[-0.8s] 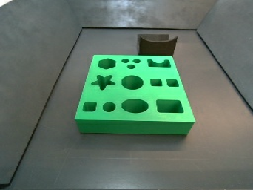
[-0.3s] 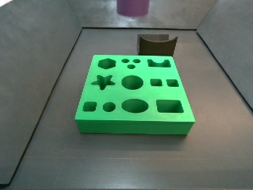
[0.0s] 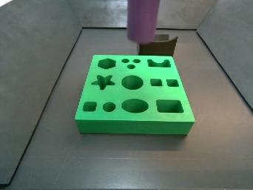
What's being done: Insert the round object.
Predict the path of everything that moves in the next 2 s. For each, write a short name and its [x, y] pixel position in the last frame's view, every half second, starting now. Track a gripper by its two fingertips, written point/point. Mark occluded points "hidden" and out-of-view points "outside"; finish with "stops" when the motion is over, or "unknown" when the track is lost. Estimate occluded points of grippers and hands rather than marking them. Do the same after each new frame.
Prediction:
purple cylinder: [143, 12] [138, 40] [139, 61] [133, 69] [129, 75]
robot gripper: outside [124, 34]/[155, 36] [125, 56]/[153, 58] [120, 64]/[147, 66] [116, 70]/[143, 72]

